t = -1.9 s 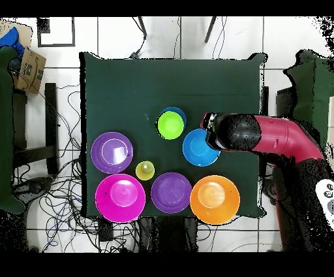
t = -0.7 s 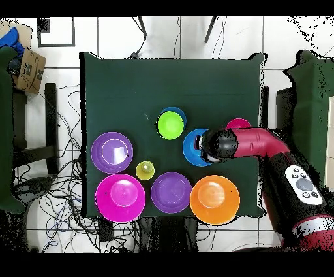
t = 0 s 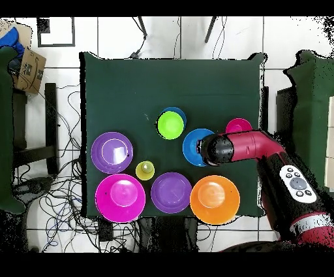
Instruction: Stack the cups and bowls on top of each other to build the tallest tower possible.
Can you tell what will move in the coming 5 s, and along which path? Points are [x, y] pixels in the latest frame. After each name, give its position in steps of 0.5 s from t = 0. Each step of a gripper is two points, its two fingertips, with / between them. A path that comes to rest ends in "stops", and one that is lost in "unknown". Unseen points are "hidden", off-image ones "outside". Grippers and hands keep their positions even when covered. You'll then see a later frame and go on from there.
light blue bowl: [201, 147] [201, 147] [201, 147] [201, 147] [201, 147] [201, 147] [201, 147] [202, 147] [205, 148] [208, 148] [210, 148]
gripper: [204, 145]/[214, 146] [200, 148]/[210, 148] [201, 148]/[210, 148] [204, 146]/[214, 147] [207, 143]/[217, 144] [207, 143]/[217, 144] [205, 147]/[214, 147] [204, 148]/[214, 148] [208, 148]/[218, 148] [212, 146]/[222, 147] [214, 147]/[223, 148]

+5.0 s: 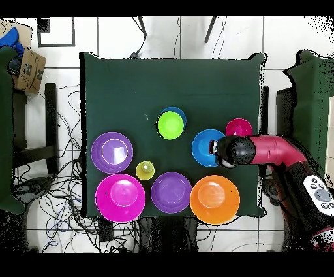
gripper: [214, 147]/[223, 148] [207, 145]/[217, 147] [208, 143]/[218, 145] [212, 140]/[222, 142] [218, 137]/[228, 138] [223, 135]/[233, 137] [218, 136]/[228, 138] [214, 134]/[223, 136] [211, 135]/[220, 138] [215, 134]/[224, 136] [229, 129]/[239, 132]

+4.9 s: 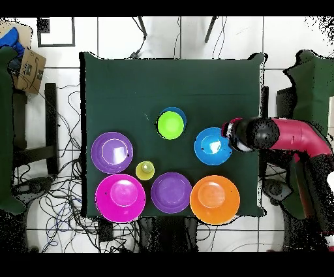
light blue bowl: [213, 146] [213, 146] [213, 146] [213, 146] [213, 146] [213, 146] [211, 145] [208, 144] [208, 143] [207, 141] [200, 132]
gripper: [231, 129]/[241, 131] [231, 135]/[241, 137] [228, 143]/[237, 145] [226, 148]/[235, 151] [226, 150]/[235, 152] [222, 148]/[231, 151] [215, 151]/[221, 153] [219, 149]/[219, 149] [223, 145]/[223, 145] [223, 144]/[223, 144] [215, 133]/[215, 133]

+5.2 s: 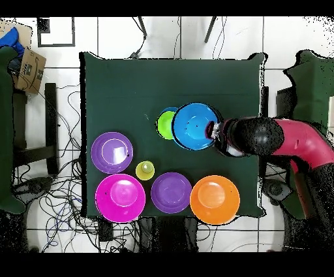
light blue bowl: [196, 126] [177, 118] [158, 112] [152, 115] [159, 122] [166, 126] [165, 123] [165, 123] [165, 124] [164, 123] [161, 122]
gripper: [211, 130]/[211, 130] [196, 122]/[196, 122] [177, 113]/[177, 113] [173, 117]/[173, 117] [179, 124]/[179, 124] [184, 126]/[184, 126] [183, 123]/[183, 123] [182, 125]/[182, 125] [182, 125]/[182, 125] [181, 125]/[181, 125] [178, 125]/[178, 125]

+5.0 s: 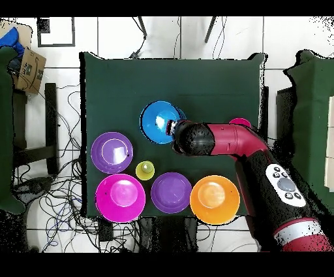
light blue bowl: [161, 122] [159, 121] [158, 119] [158, 118] [159, 118] [161, 119] [166, 125] [169, 126] [164, 128] [159, 130] [158, 131]
gripper: [178, 125]/[178, 125] [176, 124]/[176, 124] [174, 122]/[174, 122] [174, 122]/[174, 122] [175, 121]/[175, 121] [177, 122]/[177, 122] [183, 128]/[183, 128] [184, 132]/[184, 132] [181, 132]/[181, 132] [175, 131]/[175, 131] [175, 132]/[175, 132]

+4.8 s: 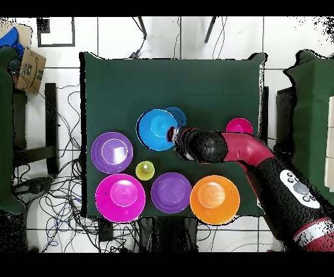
light blue bowl: [158, 130] [160, 132] [165, 130] [167, 130] [170, 127] stops
gripper: [174, 131]/[174, 131] [177, 132]/[177, 132] [181, 131]/[181, 131] [184, 132]/[184, 132] [182, 133]/[185, 133] [178, 134]/[188, 136] [177, 135]/[187, 136] [177, 131]/[187, 133] [184, 130]/[195, 132] [184, 130]/[195, 132] [182, 132]/[193, 134]

